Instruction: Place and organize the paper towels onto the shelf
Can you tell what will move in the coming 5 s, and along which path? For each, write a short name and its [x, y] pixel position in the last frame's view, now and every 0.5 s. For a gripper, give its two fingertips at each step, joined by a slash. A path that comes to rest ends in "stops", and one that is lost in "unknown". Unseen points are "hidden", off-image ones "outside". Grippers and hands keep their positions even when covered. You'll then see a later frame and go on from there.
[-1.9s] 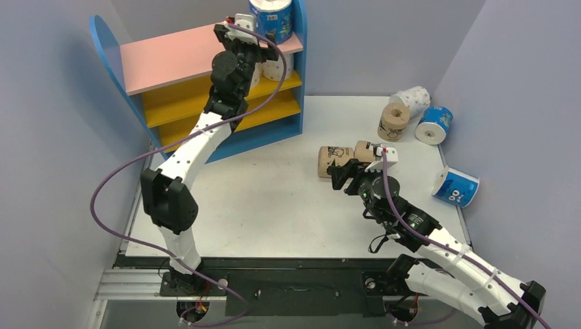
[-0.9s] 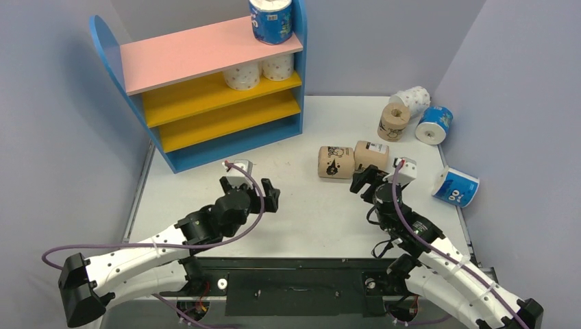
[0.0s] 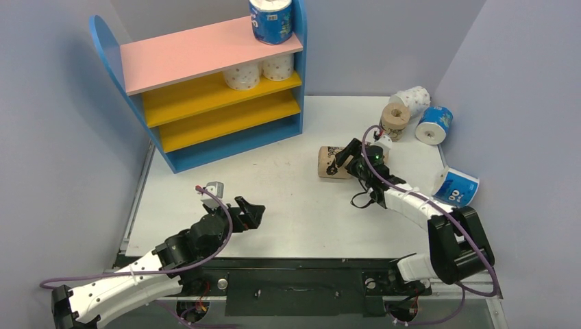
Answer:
brown paper towel roll: [337, 163] [322, 161] [322, 161] [322, 161] [322, 161] [323, 162] [327, 173] [314, 194] [305, 201] stops
robot's right gripper: [337, 154]/[351, 163] [314, 165]/[329, 171] [324, 161]/[338, 171] [323, 160]/[334, 172] [321, 159]/[328, 167] [324, 161]/[328, 165] [322, 174]/[328, 174] [302, 210]/[307, 206] [297, 212]/[303, 205] [296, 208]/[309, 194] [325, 179]/[349, 179]

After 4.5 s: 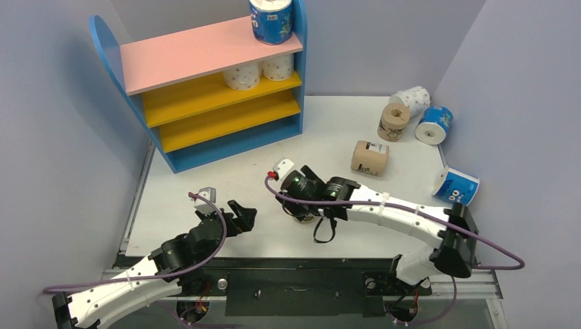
brown paper towel roll: [306, 202] [306, 202] [306, 202] [306, 202] [306, 202] [305, 201] [289, 185] [270, 145] [257, 125] [251, 121] [251, 120]
robot's left gripper: [235, 214]/[256, 210] [237, 208]/[260, 203] [267, 201]/[289, 199] [284, 196]/[301, 194] [287, 197]/[301, 195] [292, 196]/[297, 195] [277, 182]/[280, 181] [245, 133]/[249, 131] [242, 125]/[245, 123] [236, 120]/[239, 118] [236, 119]/[239, 117]
robot's right gripper: [296, 206]/[310, 193] [325, 181]/[349, 181] [331, 186]/[352, 190] [333, 189]/[353, 193] [333, 190]/[354, 194] [334, 189]/[354, 194] [334, 190]/[355, 194] [330, 180]/[348, 185] [314, 163]/[332, 168] [292, 145]/[309, 148] [273, 137]/[291, 137]

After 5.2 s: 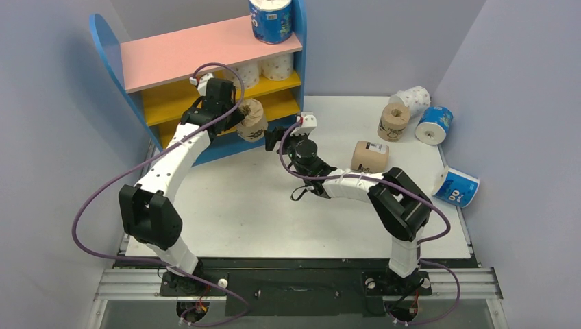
brown paper towel roll: [251, 120] [249, 119] [250, 119] [250, 119] [249, 118] [249, 117] [249, 116] [248, 115] [249, 113] [251, 109] [253, 106]
robot's left gripper: [235, 118]/[240, 115] [235, 118]/[241, 114] [237, 118]/[243, 114] [236, 118]/[244, 113] [235, 119]/[246, 112] [228, 122]/[247, 110] [215, 109]/[236, 95] [217, 141]/[238, 129] [216, 143]/[236, 130] stops
robot's right gripper: [265, 130]/[283, 129] [257, 125]/[275, 124] [257, 137]/[274, 134] [249, 126]/[265, 122] [246, 124]/[263, 120] [244, 121]/[260, 117] [244, 117]/[261, 113] [245, 118]/[262, 115] [243, 115]/[260, 111] [245, 112]/[261, 109] [248, 107]/[264, 105]

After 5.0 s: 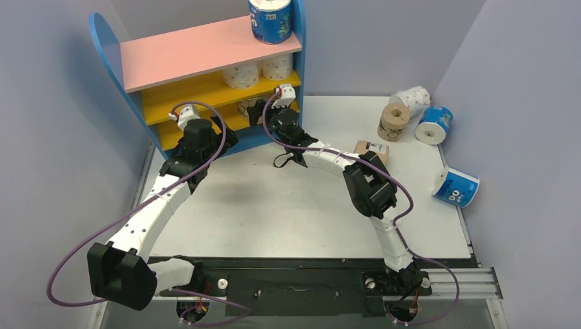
robot's left gripper: [215, 147]/[235, 133] [215, 147]/[236, 134] [224, 130]/[246, 125] [222, 137]/[244, 136] [229, 123]/[251, 128] [232, 113]/[254, 119] [246, 110]/[267, 118] [255, 107]/[275, 116] [250, 108]/[271, 115] [237, 108]/[258, 113] [245, 105]/[266, 111]
robot's right gripper: [248, 107]/[265, 105] [265, 125]/[282, 123] [282, 174]/[297, 171] [311, 196]/[326, 192] [319, 200]/[334, 197] [323, 203]/[338, 201] stops

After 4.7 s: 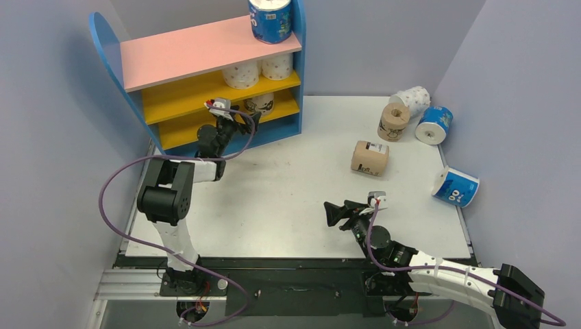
brown paper towel roll: [259, 101] [264, 101] [270, 102] [276, 98] stops
robot's left gripper: [240, 106]/[261, 111] [249, 105]/[270, 113] [258, 103]/[279, 111] [266, 102]/[287, 111] [270, 101]/[291, 110] [272, 104]/[292, 114] [250, 106]/[274, 115] [249, 153]/[275, 155] [242, 183]/[266, 176] [255, 200]/[275, 197] [260, 202]/[280, 198]
robot's right gripper: [325, 203]/[341, 201] [325, 204]/[341, 202] [325, 204]/[341, 202] [325, 204]/[341, 202] [325, 203]/[341, 202] [326, 203]/[341, 202] [325, 203]/[341, 202] [326, 191]/[346, 195] [378, 141]/[395, 157] [384, 155]/[397, 173] [374, 153]/[385, 170]

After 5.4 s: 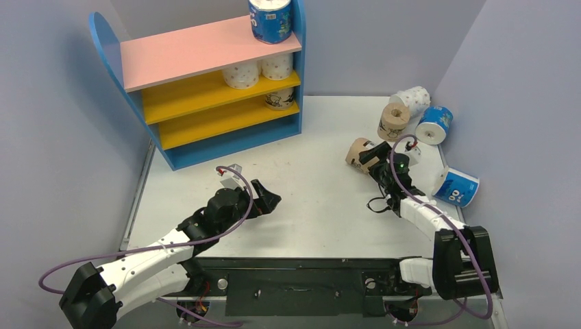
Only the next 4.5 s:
brown paper towel roll: [365, 156] [366, 156] [365, 156] [362, 154] [359, 162] [352, 168] stops
robot's left gripper: [261, 202]/[280, 198] [262, 202]/[280, 198] [259, 202]/[277, 197] [255, 204]/[273, 199] [252, 206]/[271, 201] [252, 209]/[270, 203] [252, 209]/[270, 203] [250, 208]/[268, 202] stops
robot's right gripper: [361, 153]/[373, 167] [371, 150]/[384, 166] [367, 149]/[379, 164] [365, 146]/[373, 156] [362, 150]/[366, 155] [358, 156]/[364, 159] [359, 147]/[377, 157] [359, 157]/[375, 166] [358, 161]/[369, 168] [359, 163]/[365, 166]

